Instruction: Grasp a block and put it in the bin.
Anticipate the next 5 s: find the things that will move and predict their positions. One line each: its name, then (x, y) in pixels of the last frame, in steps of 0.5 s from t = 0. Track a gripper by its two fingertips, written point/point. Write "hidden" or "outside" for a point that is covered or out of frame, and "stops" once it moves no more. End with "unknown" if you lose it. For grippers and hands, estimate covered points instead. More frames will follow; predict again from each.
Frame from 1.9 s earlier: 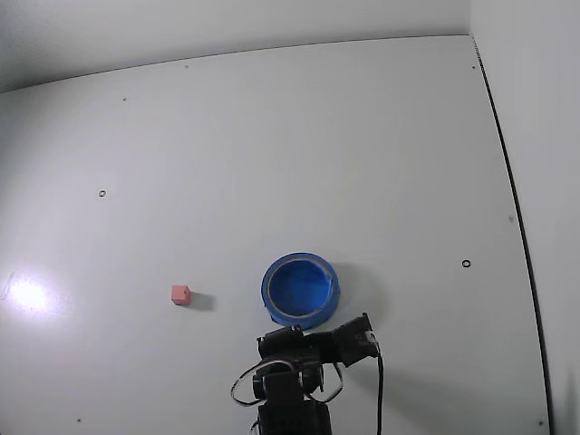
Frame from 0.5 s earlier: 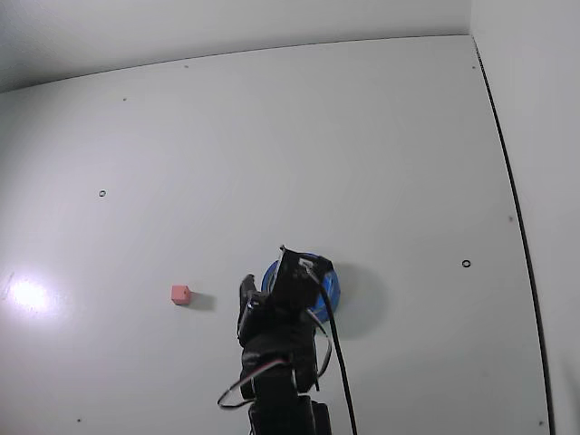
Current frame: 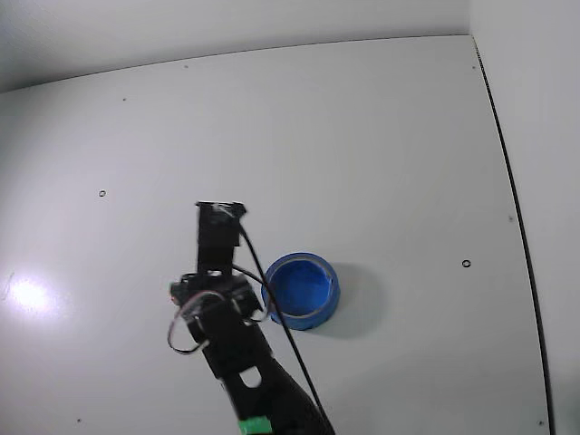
gripper: (201, 277)/(240, 290) (171, 288)/(209, 299) (166, 289)/(202, 299) (164, 286)/(199, 295) (155, 274)/(190, 282) (175, 279)/(210, 286) (180, 276)/(215, 284) (188, 287)/(222, 295) (188, 287)/(199, 289) (208, 270)/(218, 274) (256, 245)/(266, 252)

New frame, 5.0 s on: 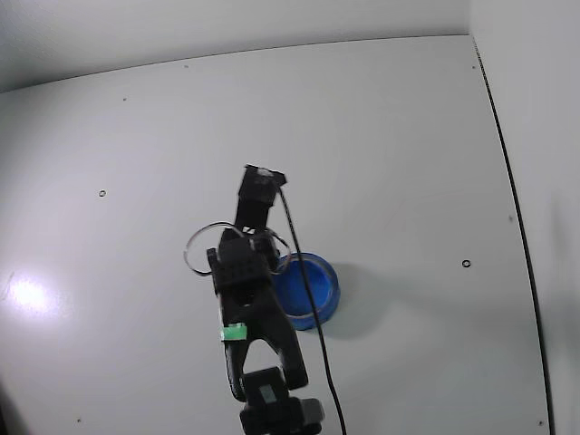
gripper: (251, 246)/(260, 252) (310, 261)/(318, 269) (311, 282)/(321, 292) (312, 267)/(324, 280) (297, 212)/(299, 217) (309, 290)/(309, 291) (309, 322)/(309, 322) (286, 326)/(286, 326) stops

